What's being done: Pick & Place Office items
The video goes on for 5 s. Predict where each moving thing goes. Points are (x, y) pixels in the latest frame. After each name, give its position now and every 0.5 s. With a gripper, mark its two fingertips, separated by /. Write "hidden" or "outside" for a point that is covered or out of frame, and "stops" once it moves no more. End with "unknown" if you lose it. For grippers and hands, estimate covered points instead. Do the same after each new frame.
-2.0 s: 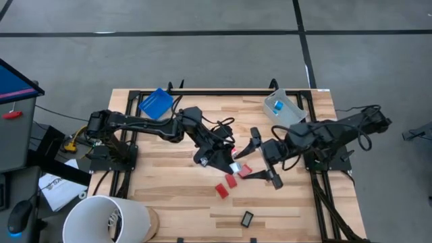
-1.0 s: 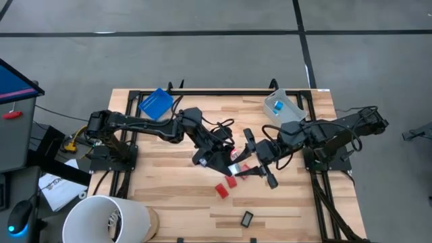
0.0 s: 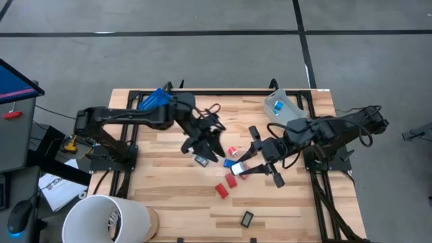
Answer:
white USB charger: (238, 169) (256, 133) (278, 100) hidden hidden hidden hidden hidden (288, 113) stops
robot's left gripper: (224, 157)/(217, 162) (203, 147)/(202, 155) (199, 148)/(199, 156) (199, 148)/(199, 156) (200, 148)/(200, 156) (201, 147)/(201, 155) (201, 147)/(201, 155) (201, 148)/(201, 155) (201, 149)/(201, 157) (200, 154)/(199, 161) (199, 157)/(198, 165)
robot's right gripper: (240, 172)/(237, 165) (254, 137)/(255, 130) (275, 101)/(279, 97) (289, 100)/(294, 98) (289, 112)/(294, 112) (291, 116)/(295, 115) (287, 115)/(292, 114) (285, 111)/(291, 109) (281, 107)/(289, 105) (264, 128)/(268, 126) (253, 167)/(254, 162)

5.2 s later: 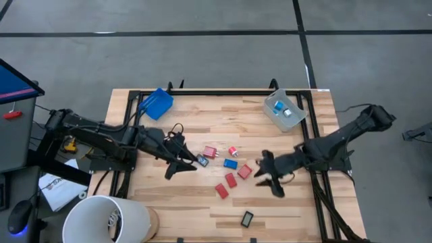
robot's right gripper: (256, 184)/(254, 177) (250, 181)/(248, 169) (248, 172)/(242, 155) (251, 176)/(242, 163) (251, 179)/(242, 167) (243, 178)/(237, 166) (227, 169)/(228, 156) (231, 150)/(240, 143) (228, 149)/(238, 142) (225, 156)/(235, 149) (230, 153)/(234, 150)

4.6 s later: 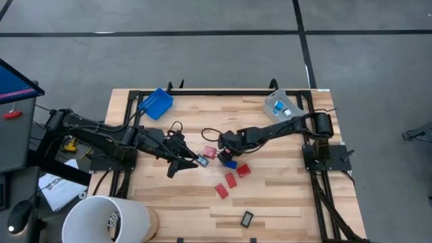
robot's right gripper: (225, 157)/(235, 150) (231, 153)/(234, 150) (242, 121)/(246, 119) (278, 101)/(282, 101) (288, 111)/(292, 112) (283, 109)/(287, 110) (278, 106)/(286, 107) (265, 110)/(271, 110) (252, 152)/(253, 146) (248, 168)/(245, 155) (248, 174)/(243, 162)

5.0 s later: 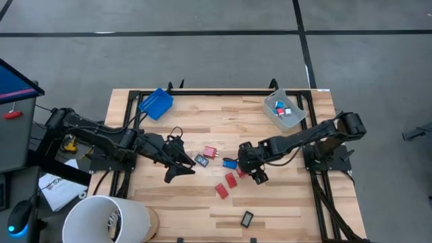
red wall charger: (243, 170) hidden hidden hidden (260, 122) (284, 115) (286, 118) (287, 119) hidden (288, 119) (288, 119)
robot's left gripper: (196, 165)/(196, 172) (196, 164)/(196, 172) (196, 164)/(196, 172) (196, 164)/(196, 171) (196, 163)/(196, 171) (197, 162)/(197, 170) (197, 162)/(197, 170) (197, 162)/(196, 171) (197, 162)/(196, 170) (197, 161)/(197, 168) (194, 154)/(195, 163)
robot's right gripper: (248, 174)/(243, 162) (247, 178)/(241, 166) (247, 179)/(241, 168) (245, 167)/(245, 159) (266, 121)/(274, 119) (283, 111)/(290, 114) (286, 114)/(292, 120) (288, 111)/(295, 118) (277, 105)/(285, 108) (253, 137)/(253, 137) (243, 141)/(246, 139)

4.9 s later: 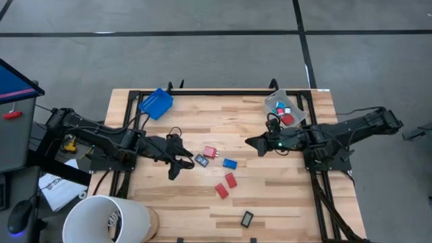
red charger with metal prongs: (210, 152) (210, 152) (210, 152) (210, 152) (210, 152) (210, 149) (211, 146) (219, 151) (220, 122) (227, 120) (232, 119)
robot's left gripper: (193, 156)/(195, 164) (199, 151)/(199, 164) (211, 151)/(210, 165) (210, 146)/(209, 159) (210, 147)/(208, 160) (211, 146)/(210, 157) (210, 146)/(211, 150) (218, 148)/(217, 153) (220, 121)/(220, 125) (226, 121)/(225, 124) (233, 119)/(231, 122)
robot's right gripper: (246, 140)/(247, 140) (242, 133)/(249, 124) (243, 130)/(250, 122) (242, 130)/(249, 121) (242, 130)/(249, 121) (242, 132)/(248, 123) (242, 132)/(248, 123) (243, 141)/(247, 128) (239, 137)/(243, 124) (239, 131)/(242, 118) (236, 128)/(239, 116)

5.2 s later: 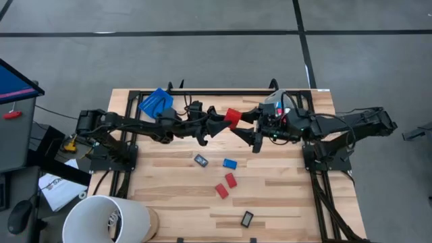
red charger with metal prongs: (232, 119) (232, 119) (232, 120) (250, 108) (279, 114) (285, 118) (286, 116) (287, 116) (288, 116) hidden (288, 115)
robot's left gripper: (233, 118)/(232, 121) (233, 118)/(232, 121) (233, 118)/(232, 122) (225, 132)/(227, 144) (203, 127)/(205, 137) (203, 129)/(206, 136) (204, 137)/(205, 144) (204, 137)/(205, 144) (204, 140)/(205, 147) (195, 152)/(196, 159) (195, 156)/(193, 169)
robot's right gripper: (231, 128)/(234, 115) (231, 123)/(233, 115) (231, 121)/(232, 117) (245, 106)/(247, 102) (280, 115)/(284, 114) (290, 113)/(294, 114) (290, 108)/(293, 110) (292, 104)/(296, 106) (290, 102)/(296, 106) (261, 118)/(264, 117) (255, 132)/(257, 130)

